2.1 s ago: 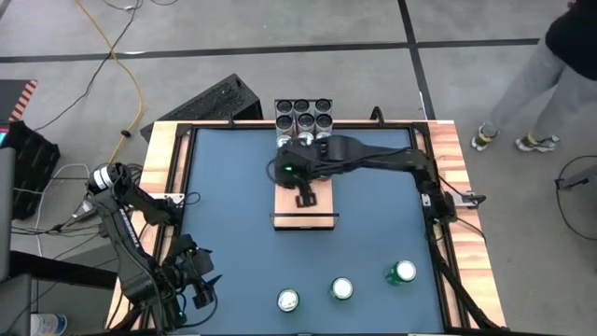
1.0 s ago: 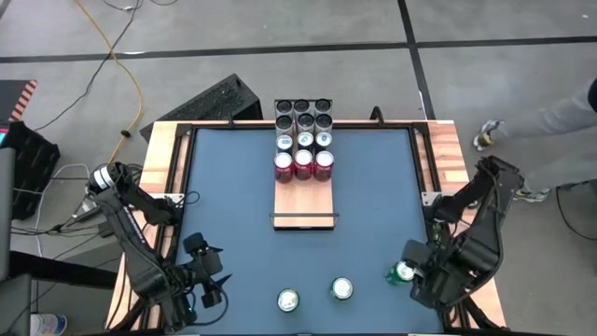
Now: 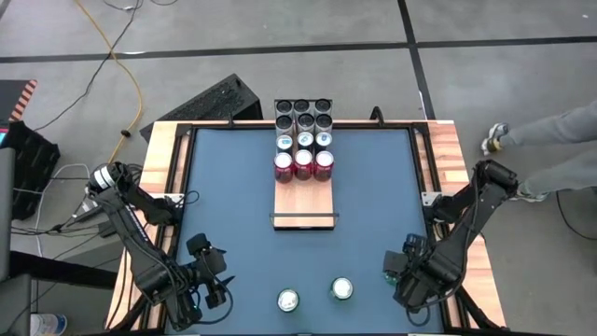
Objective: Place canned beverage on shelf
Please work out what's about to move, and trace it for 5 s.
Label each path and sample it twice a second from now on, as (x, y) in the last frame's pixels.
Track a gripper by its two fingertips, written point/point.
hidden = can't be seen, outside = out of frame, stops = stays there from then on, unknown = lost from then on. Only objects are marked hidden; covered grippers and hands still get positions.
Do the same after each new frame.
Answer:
green soda can: (398, 272) (398, 272) (388, 264) (368, 221) (347, 177) hidden hidden hidden hidden hidden (323, 196)
robot's right gripper: (401, 283)/(405, 257) (399, 281)/(403, 260) (390, 272)/(392, 255) (370, 215)/(374, 200) (352, 186)/(348, 171) (341, 202)/(328, 192) (338, 198)/(325, 190) (334, 195)/(319, 184) (330, 198)/(314, 185) (326, 190)/(313, 174) (297, 186)/(296, 178)

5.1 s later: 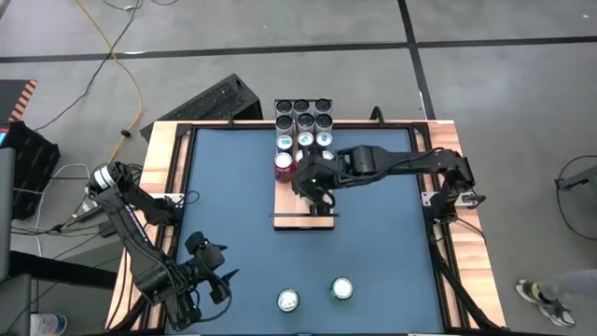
robot's right gripper: (297, 185)/(297, 183) (301, 196)/(301, 196) (311, 191)/(311, 191) (314, 193)/(314, 193) (355, 264)/(354, 262) (357, 316)/(352, 290) (348, 305)/(341, 278) (343, 303)/(333, 278) (339, 302)/(329, 279) (343, 301)/(334, 279) (341, 293)/(335, 278)

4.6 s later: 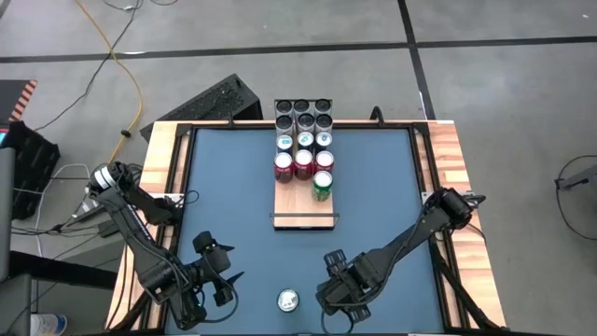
robot's right gripper: (342, 301)/(334, 280) (337, 289)/(333, 273) (314, 263)/(312, 245) (291, 199)/(292, 183) (297, 187)/(298, 172) (297, 189)/(298, 175) (298, 190)/(298, 176) (298, 194)/(298, 179) stops

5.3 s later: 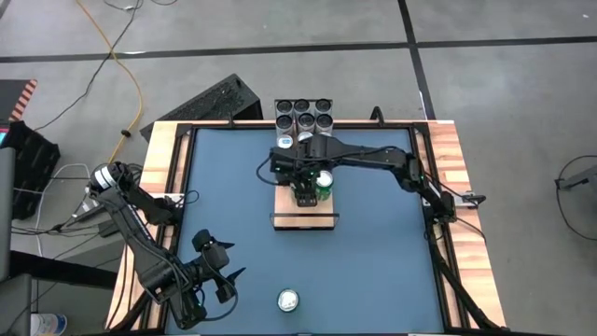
robot's right gripper: (301, 192)/(300, 170) (297, 197)/(295, 177) (293, 192)/(293, 191) (294, 191)/(294, 191) (294, 192)/(294, 192) (297, 197)/(297, 197) (298, 187)/(298, 187) (298, 196)/(298, 196) (310, 275)/(309, 272) (294, 324)/(283, 297) (295, 316)/(285, 291)

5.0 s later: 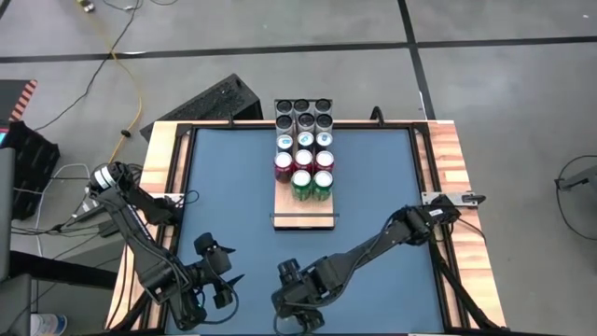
green soda can: hidden hidden hidden hidden hidden hidden hidden (307, 292) (294, 283) (279, 274) (268, 271)
robot's left gripper: (237, 252)/(245, 274) (238, 251)/(246, 273) (238, 250)/(247, 273) (245, 259)/(252, 283) (249, 266)/(254, 291) (250, 262)/(256, 286) (253, 254)/(261, 278) (255, 250)/(263, 274) (259, 247)/(267, 271) (268, 268)/(270, 295) (273, 266)/(274, 291)
robot's right gripper: (295, 316)/(285, 291) (294, 314)/(287, 291) (295, 310)/(289, 289) (300, 277)/(294, 256) (314, 283)/(298, 269) (336, 286)/(318, 275) (326, 291)/(309, 278) (320, 302)/(306, 285) (305, 294)/(293, 276) (285, 285)/(276, 266) (273, 281)/(265, 260)

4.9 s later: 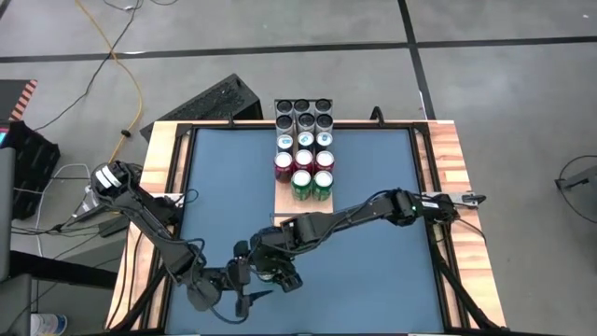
green soda can: (267, 271) (271, 271) (275, 271) (279, 270) (282, 262) (282, 262) (282, 262) (282, 265) (285, 267) hidden hidden
robot's left gripper: (273, 266)/(274, 291) (277, 274)/(279, 293) (279, 274)/(280, 294) (282, 272)/(284, 292) (284, 265)/(287, 285) (258, 244)/(264, 263) (264, 245)/(269, 260) (268, 250)/(272, 262) (272, 260)/(275, 272) (276, 266)/(279, 278) (277, 270)/(280, 282)
robot's right gripper: (273, 282)/(264, 262) (278, 278)/(269, 258) (280, 270)/(272, 249) (296, 253)/(289, 227) (322, 269)/(324, 241) (300, 293)/(309, 269) (298, 291)/(308, 267) (300, 293)/(310, 269) (297, 289)/(303, 264) (289, 290)/(290, 264) (280, 282)/(279, 255)

